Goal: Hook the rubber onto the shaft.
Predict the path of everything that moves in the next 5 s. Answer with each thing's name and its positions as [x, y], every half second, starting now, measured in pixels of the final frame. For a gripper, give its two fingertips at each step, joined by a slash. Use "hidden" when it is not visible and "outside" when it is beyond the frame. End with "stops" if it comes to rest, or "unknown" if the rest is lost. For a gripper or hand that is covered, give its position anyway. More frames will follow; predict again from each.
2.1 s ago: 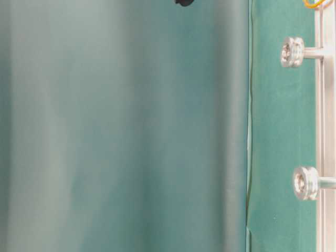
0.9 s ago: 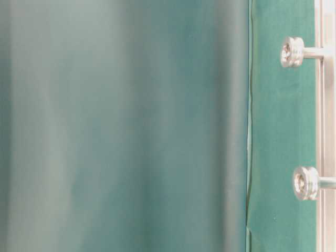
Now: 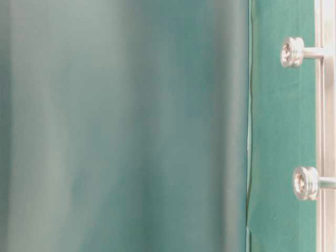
orange rubber band: hidden hidden [234, 15] [233, 34] [235, 42] [247, 48] [252, 52] [252, 52] [257, 51] [263, 51] [268, 50]
black robot gripper: outside outside outside outside [230, 18]/[228, 26] [243, 26]/[240, 34] [249, 30]/[246, 38] [249, 31]/[247, 39] [255, 29]/[252, 38] [261, 24]/[258, 33] [267, 18]/[265, 28]

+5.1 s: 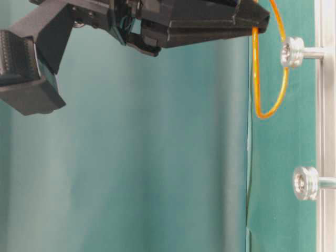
orange rubber band: [269, 50] [276, 42] [280, 42] [282, 56] [284, 69] [286, 77] [286, 77] [285, 79] [281, 90] [282, 99] [284, 109]
black robot gripper: [268, 17]/[266, 27] [280, 7]/[278, 14] [289, 15]/[286, 20] [292, 49]/[290, 51] [296, 84]/[294, 82] [297, 107]/[296, 102] [293, 115]/[294, 109] [288, 128]/[290, 121] [279, 157]/[281, 151] [279, 171]/[281, 165] [284, 189]/[286, 183]

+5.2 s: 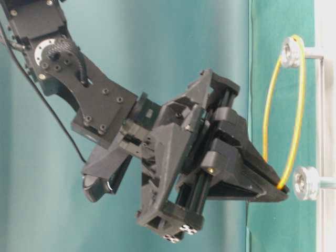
orange rubber band: [285, 113] [286, 118] [290, 121] [294, 123] [298, 125] [301, 125] [302, 124] [307, 119] [305, 118] [304, 118] [302, 118]
black robot gripper: [287, 197]/[288, 191] [288, 203]/[290, 197] [298, 208]/[301, 202] [306, 215]/[308, 208] [314, 220]/[317, 214] [322, 220]/[324, 214] [325, 218]/[328, 212] [335, 186]/[335, 179] [332, 164]/[333, 156] [330, 141]/[331, 134] [328, 127]/[329, 114]

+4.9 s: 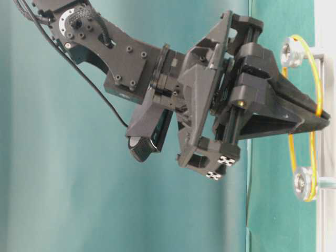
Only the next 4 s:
black robot gripper: [328, 123]/[330, 117] [327, 139]/[326, 103] [303, 144]/[305, 93] [249, 136]/[257, 89] [195, 128]/[210, 85] [188, 122]/[201, 84] [194, 111]/[195, 93] [194, 103]/[192, 101] [180, 98]/[178, 96]

